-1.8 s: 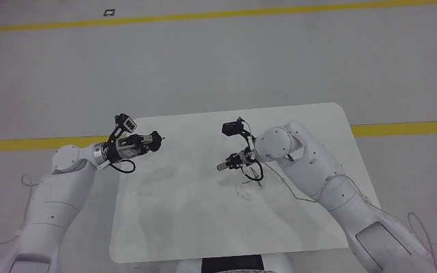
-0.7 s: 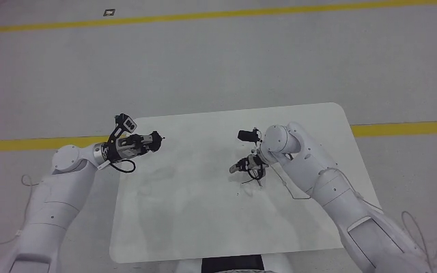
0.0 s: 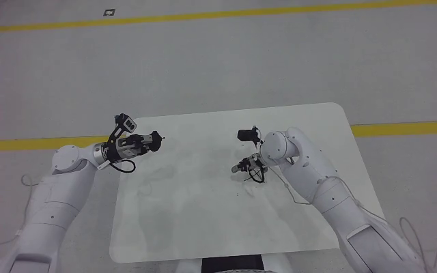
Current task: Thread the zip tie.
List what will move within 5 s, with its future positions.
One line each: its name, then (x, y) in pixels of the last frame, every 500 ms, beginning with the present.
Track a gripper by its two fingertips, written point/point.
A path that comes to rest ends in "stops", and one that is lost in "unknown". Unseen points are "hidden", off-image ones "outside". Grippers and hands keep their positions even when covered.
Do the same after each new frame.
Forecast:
black zip tie: (255, 176) (255, 176) (255, 176) (255, 176) (255, 176) (255, 176) (255, 176) (255, 176) (255, 175) (252, 171) (245, 169)
robot's right gripper: (228, 168)/(259, 165) (232, 170)/(261, 162) (244, 172)/(254, 169) (241, 174)/(252, 171) (241, 175)/(251, 172) (242, 172)/(249, 171) (242, 171)/(251, 168) (248, 171)/(249, 170) (249, 168)/(250, 168) (250, 164)/(250, 164) (240, 162)/(240, 162)

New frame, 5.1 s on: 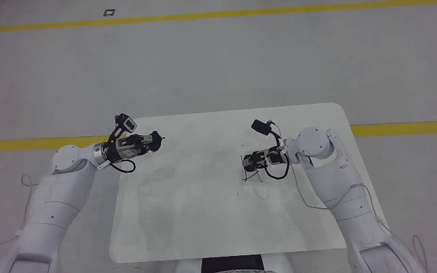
black zip tie: (244, 169) (238, 169) (237, 177) (236, 180) (232, 181) (227, 183) (221, 186) (219, 185) (215, 180) stops
black zip tie: (155, 140) (163, 148) (172, 153) (180, 158) (188, 161) (193, 164) (196, 167) stops
robot's left gripper: (160, 134)/(159, 133) (168, 143)/(167, 143) (178, 150)/(179, 150) (185, 154)/(185, 154) (193, 157)/(194, 157) (197, 160)/(197, 160) (201, 164)/(201, 164) stops
robot's right gripper: (241, 162)/(241, 162) (233, 161)/(234, 161) (232, 172)/(232, 172) (231, 173)/(231, 173) (226, 177)/(227, 177) (221, 176)/(221, 176) (215, 181)/(216, 182) (212, 181)/(212, 182) (210, 177)/(210, 177) stops

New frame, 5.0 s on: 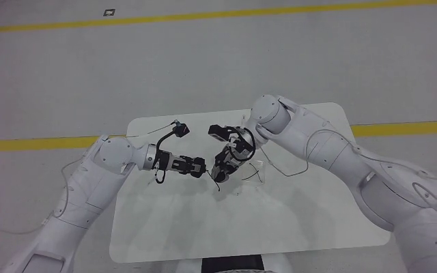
black zip tie: (214, 179) (214, 179) (214, 179) (214, 178) (213, 179) (213, 179) (212, 179) (212, 179) (213, 177) (205, 164) (193, 146)
black zip tie: (197, 168) (197, 168) (197, 168) (197, 168) (198, 168) (198, 169) (199, 169) (199, 170) (198, 170) (191, 160) (182, 146)
robot's left gripper: (203, 165)/(203, 165) (203, 165)/(203, 165) (203, 165)/(203, 165) (203, 165)/(203, 165) (203, 165)/(203, 165) (205, 166)/(205, 166) (205, 167)/(205, 167) (205, 168)/(205, 168) (204, 167)/(204, 167) (202, 162)/(202, 162) (188, 142)/(188, 142)
robot's right gripper: (209, 176)/(209, 176) (209, 175)/(209, 175) (209, 175)/(210, 175) (210, 175)/(210, 175) (209, 175)/(210, 176) (208, 175)/(209, 176) (208, 177)/(209, 177) (208, 176)/(208, 176) (206, 173)/(210, 175) (200, 158)/(222, 171) (209, 127)/(227, 154)

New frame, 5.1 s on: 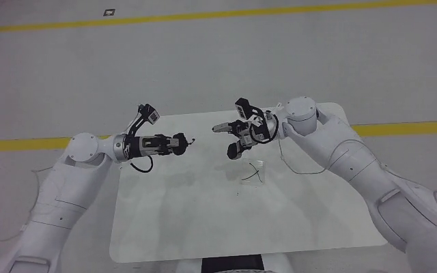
black zip tie: (190, 143) (182, 135) (173, 121) (172, 112) (172, 106) (178, 104) (186, 104) (186, 104) (186, 104) (186, 104) (190, 111)
black zip tie: (180, 143) (174, 140) (169, 133) (168, 126) (170, 121) (177, 120) (184, 120) stops
robot's left gripper: (185, 139)/(185, 139) (181, 133)/(181, 133) (176, 134)/(176, 134) (170, 115)/(170, 115) (173, 111)/(173, 110) (183, 114)/(182, 114) (190, 113)/(190, 113) stops
robot's right gripper: (212, 124)/(227, 153) (211, 121)/(228, 138) (211, 117)/(230, 116) (209, 123)/(236, 97) (203, 128)/(231, 92) (200, 132)/(227, 92) (194, 134)/(218, 95) (196, 117)/(202, 107) (193, 116)/(199, 106) (194, 113)/(195, 112) (201, 112)/(202, 111)

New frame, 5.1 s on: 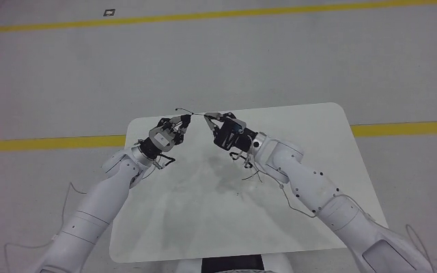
black zip tie: (191, 113) (196, 115) (201, 117) (202, 121) (199, 127) (199, 127) (202, 138) (205, 147) (206, 153) (205, 158) (203, 160)
black zip tie: (184, 120) (184, 120) (184, 120) (184, 120) (184, 120) (184, 120) (191, 131) (196, 139) (197, 144) (197, 149) (197, 152)
robot's left gripper: (190, 113)/(190, 113) (190, 113)/(190, 113) (190, 113)/(190, 113) (190, 113)/(190, 113) (190, 113)/(190, 113) (190, 113)/(190, 113) (197, 123)/(196, 123) (199, 131)/(199, 130) (202, 143)/(202, 142) (203, 146)/(203, 145) (201, 147)/(201, 147)
robot's right gripper: (203, 112)/(203, 112) (208, 115)/(208, 115) (212, 117)/(212, 117) (215, 119)/(215, 119) (217, 121)/(217, 120) (226, 119)/(227, 119) (229, 130)/(252, 100) (234, 135)/(262, 101) (245, 131)/(275, 104) stops

